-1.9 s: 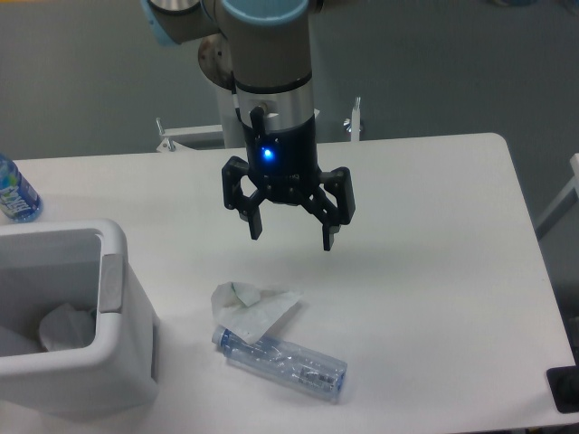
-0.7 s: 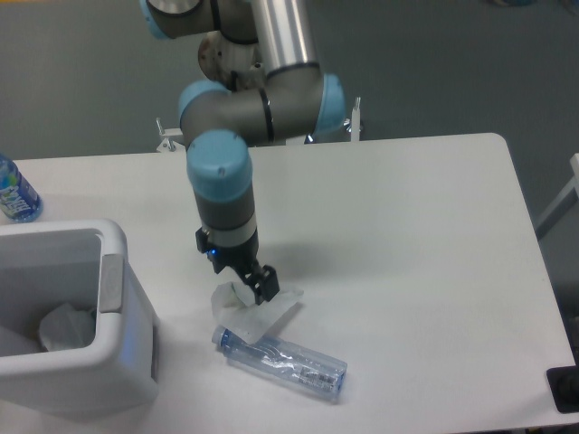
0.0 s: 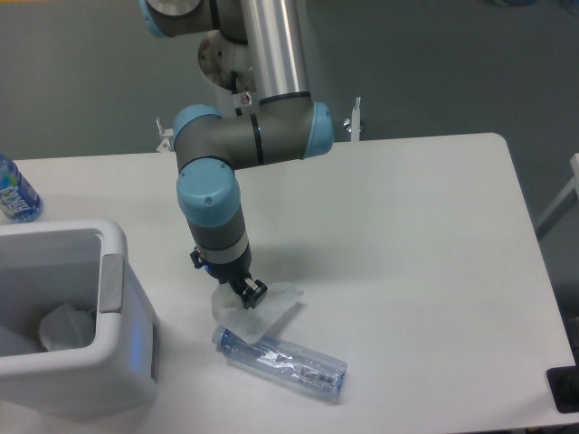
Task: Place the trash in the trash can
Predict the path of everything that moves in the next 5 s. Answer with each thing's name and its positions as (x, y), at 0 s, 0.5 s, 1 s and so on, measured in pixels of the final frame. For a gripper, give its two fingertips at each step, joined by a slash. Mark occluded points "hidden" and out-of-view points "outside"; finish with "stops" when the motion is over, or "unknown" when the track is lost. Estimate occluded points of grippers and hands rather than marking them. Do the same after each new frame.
crumpled white plastic wrapper: (255, 310) (259, 300) (265, 291) (271, 282) (195, 277) (82, 276) (45, 298) (57, 324) (66, 335) stops
gripper: (248, 302)/(237, 293) (239, 291)/(239, 291) (242, 275)/(242, 275) (252, 259)/(252, 259) (185, 254)/(185, 254) (55, 243)/(55, 243) outside (73, 282)/outside (236, 306)/(161, 305) (311, 333)/(262, 360) (325, 345)/(285, 375)

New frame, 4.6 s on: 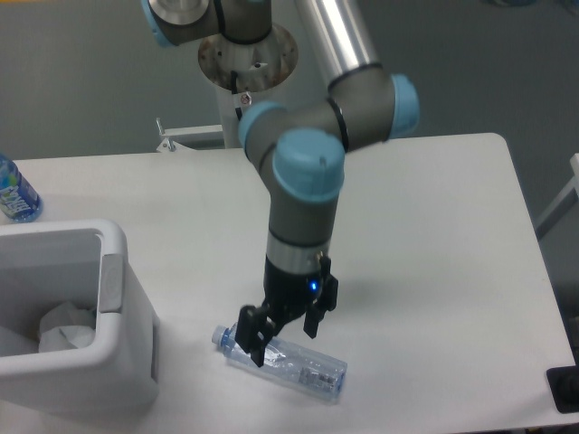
clear empty plastic bottle: (281, 362) (281, 362) (281, 362) (281, 362) (282, 356) (283, 350) (284, 344) (287, 334) (291, 320) (232, 307) (122, 296)
gripper: (311, 336)/(263, 364) (329, 345)/(291, 377) (346, 357)/(313, 393) (345, 363)/(314, 400) (339, 366)/(312, 397) (334, 367)/(312, 393) (333, 365)/(312, 390) (337, 363)/(315, 387) (367, 350)/(341, 374) (317, 334)/(269, 344) (158, 331)/(89, 328)

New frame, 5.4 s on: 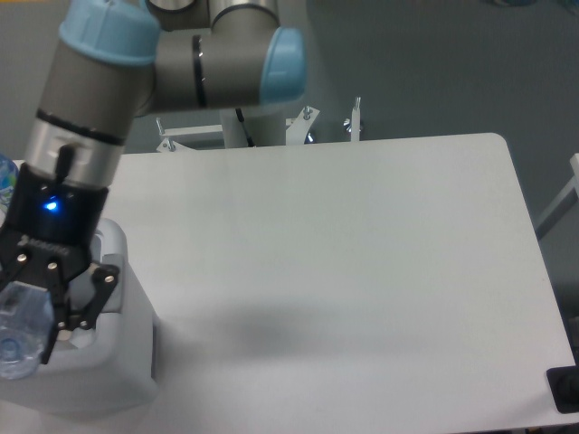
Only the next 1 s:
clear empty plastic bottle: (18, 316) (47, 311) (63, 307)
gripper: (45, 362)/outside (41, 360)/outside (183, 345)/(85, 337)

